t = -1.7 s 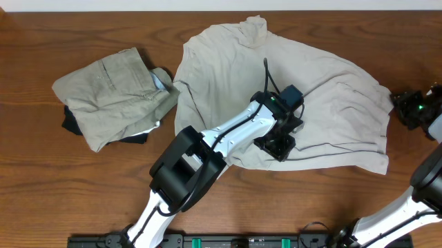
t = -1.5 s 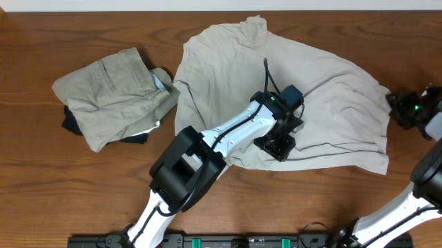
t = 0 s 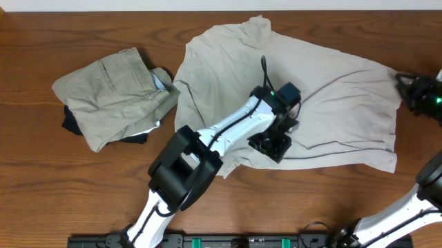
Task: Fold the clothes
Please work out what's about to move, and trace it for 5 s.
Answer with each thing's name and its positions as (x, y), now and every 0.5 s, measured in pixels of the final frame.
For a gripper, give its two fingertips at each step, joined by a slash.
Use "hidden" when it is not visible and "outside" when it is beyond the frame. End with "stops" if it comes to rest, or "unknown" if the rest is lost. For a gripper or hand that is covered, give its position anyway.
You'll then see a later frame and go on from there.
light grey t-shirt: (282, 103) (283, 103) (284, 103) (284, 103) (284, 103) (285, 104) (286, 105) (286, 105) (286, 105) (286, 106) (282, 113)
robot's left gripper: (267, 153)/(280, 162) (216, 81)/(242, 93) (188, 117)/(213, 124) (200, 159)/(221, 165) (205, 159)/(221, 164) (202, 160)/(222, 166) (196, 177)/(214, 182) (179, 183)/(179, 183) (175, 173)/(204, 168) (187, 164)/(199, 162) (169, 181)/(169, 181)
robot's right gripper: (397, 76)/(397, 85) (407, 91)/(427, 121) (382, 150)/(393, 165) (381, 150)/(389, 164) (379, 163)/(379, 163) (387, 183)/(387, 183) (391, 184)/(391, 184) (393, 185)/(393, 185) (394, 185)/(394, 185) (394, 184)/(394, 184) (398, 184)/(398, 184)

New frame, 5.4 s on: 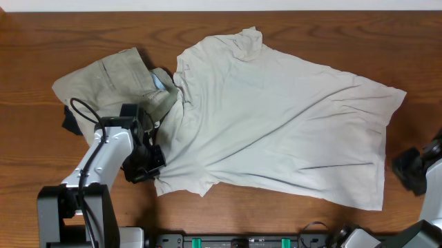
light grey t-shirt: (276, 121) (276, 121) (278, 120) (289, 110) stops
robot's left gripper: (156, 178)/(158, 177) (156, 179)/(164, 176) (187, 168)/(195, 169) (195, 159)/(215, 163) (193, 131)/(219, 136) (188, 120)/(209, 126) (195, 130)/(205, 132) (193, 137)/(203, 140) (193, 116)/(207, 120) (207, 93)/(217, 96) (203, 101)/(209, 103)
robot's right gripper: (398, 171)/(402, 177) (374, 113)/(375, 114) (375, 96)/(375, 96) (383, 62)/(389, 71) (396, 79)/(408, 91) (376, 127)/(383, 134) (372, 149)/(373, 151) (399, 166)/(400, 166) (383, 109)/(386, 112) (351, 103)/(351, 103) (354, 125)/(355, 126)

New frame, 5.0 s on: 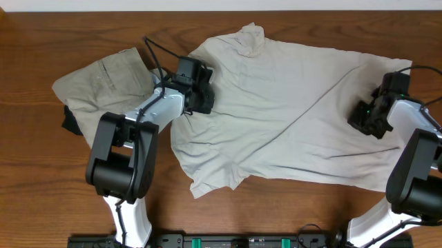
robot's left gripper: (203, 101)/(209, 103) (183, 98)/(196, 101) (177, 105)/(200, 108) (178, 164)/(200, 165) (181, 179)/(181, 179) (172, 183)/(186, 180) (173, 180)/(194, 174) (186, 172)/(188, 172) (191, 173)/(192, 173) (185, 174)/(204, 171) (177, 176)/(188, 173)
robot's right gripper: (354, 125)/(355, 126) (375, 134)/(378, 136) (371, 122)/(377, 129) (367, 136)/(374, 143) (366, 138)/(373, 146) (377, 151)/(393, 167) (390, 183)/(398, 200) (388, 186)/(388, 187) (391, 165)/(391, 165) stops

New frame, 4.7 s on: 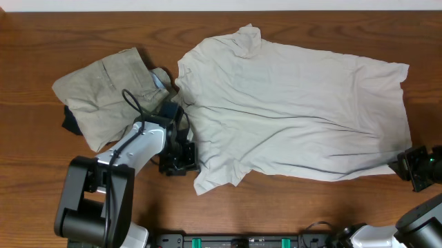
light grey t-shirt: (291, 110) (290, 110) (290, 111) (291, 110) (291, 104) (291, 93) stops
robot's left gripper: (187, 174)/(200, 171) (171, 164)/(191, 159) (186, 160)/(205, 156) (193, 176)/(194, 176) (190, 141)/(191, 140) (182, 116)/(182, 116) (185, 113)/(185, 113) (176, 111)/(196, 112) (179, 126)/(200, 129) (194, 139)/(195, 139) (206, 96)/(207, 96)
robot's right gripper: (390, 164)/(390, 164) (390, 164)/(390, 164) (390, 164)/(390, 164) (389, 164)/(389, 164) (395, 151)/(395, 151) (403, 127)/(403, 127) (404, 109)/(405, 109) (398, 113)/(400, 116) (370, 122)/(373, 127) (365, 122)/(368, 127) (365, 123)/(368, 127)

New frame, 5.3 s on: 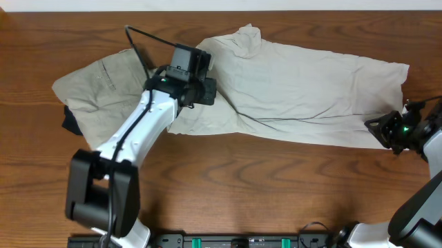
robot's left gripper: (209, 89)/(210, 89) (206, 109)/(224, 113) (223, 126)/(241, 134) (227, 131)/(228, 131) (237, 93)/(238, 93) (216, 91)/(236, 99) (203, 104)/(224, 112) (199, 103)/(223, 112) (198, 107)/(222, 117) (190, 131)/(212, 140) (190, 134)/(191, 134)
robot's right gripper: (365, 123)/(368, 128) (364, 124)/(367, 129) (365, 125)/(368, 130) (365, 125)/(368, 130) (365, 126)/(369, 131) (368, 126)/(374, 134) (372, 124)/(377, 132) (371, 116)/(371, 116) (386, 136)/(387, 143) (394, 143)/(396, 149) (411, 151)/(414, 158)

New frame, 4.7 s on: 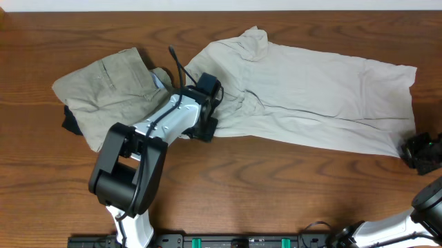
light grey t-shirt: (297, 94) (294, 96) (294, 96) (294, 96) (294, 96) (294, 96) (294, 96) (292, 102) (288, 112) (286, 121) (286, 125)
robot's left gripper: (193, 132)/(205, 137) (186, 134)/(193, 136) (184, 134)/(193, 137) (184, 133)/(193, 136) (184, 133)/(193, 136) (180, 133)/(194, 137) (177, 133)/(198, 139) (179, 128)/(203, 134) (188, 135)/(189, 135) (179, 180)/(183, 181) (177, 125)/(210, 131)
robot's right gripper: (400, 150)/(403, 156) (407, 138)/(410, 144) (365, 129)/(365, 129) (354, 137)/(354, 137) (364, 104)/(364, 104) (369, 128)/(373, 136) (390, 144)/(398, 160) (392, 154)/(392, 154) (397, 155)/(397, 155) (408, 164)/(409, 166) (430, 131)/(436, 147)

